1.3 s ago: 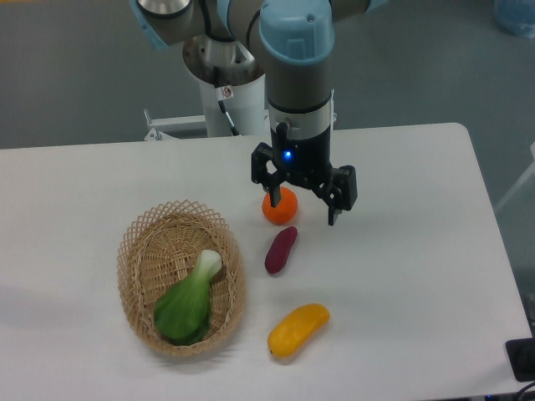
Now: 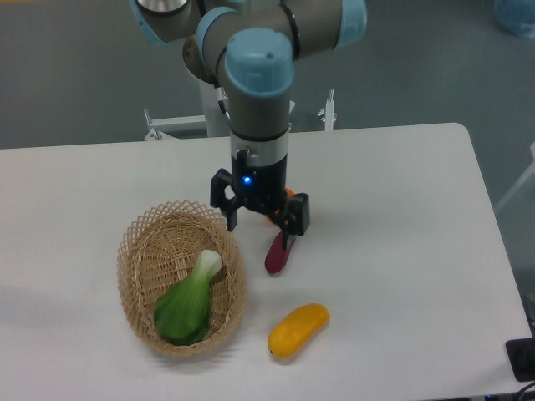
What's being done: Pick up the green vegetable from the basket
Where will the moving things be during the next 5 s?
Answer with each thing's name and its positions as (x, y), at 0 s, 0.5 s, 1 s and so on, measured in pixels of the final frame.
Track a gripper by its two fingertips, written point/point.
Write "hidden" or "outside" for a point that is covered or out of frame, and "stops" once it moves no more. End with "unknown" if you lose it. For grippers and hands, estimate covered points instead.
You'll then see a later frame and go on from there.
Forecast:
green bok choy: (187, 302) (187, 302) (187, 302) (187, 302) (187, 302) (187, 302) (186, 302) (185, 303) (188, 305) (217, 300) (260, 284)
gripper: (282, 246)/(232, 229) (232, 262)/(188, 243) (216, 273)/(176, 253) (220, 283)/(180, 263) (220, 284)/(180, 265) (218, 285)/(179, 266) (214, 283)/(188, 271) (209, 282)/(193, 275) (211, 282)/(196, 275) (240, 279)/(222, 272) (283, 257)/(263, 249)

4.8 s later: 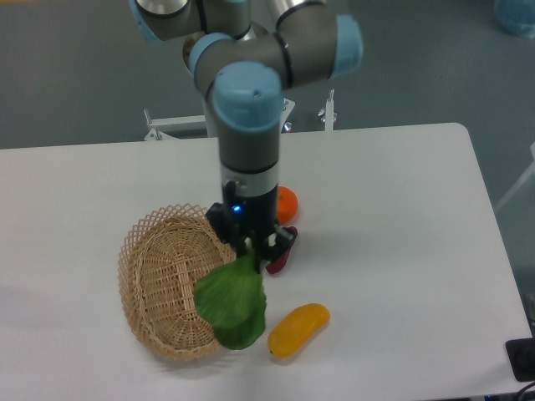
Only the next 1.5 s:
green bok choy: (233, 297) (293, 267) (347, 244) (369, 237)
gripper: (259, 270)/(240, 262) (318, 240)/(297, 232) (376, 220)/(355, 210) (398, 212)/(378, 203)

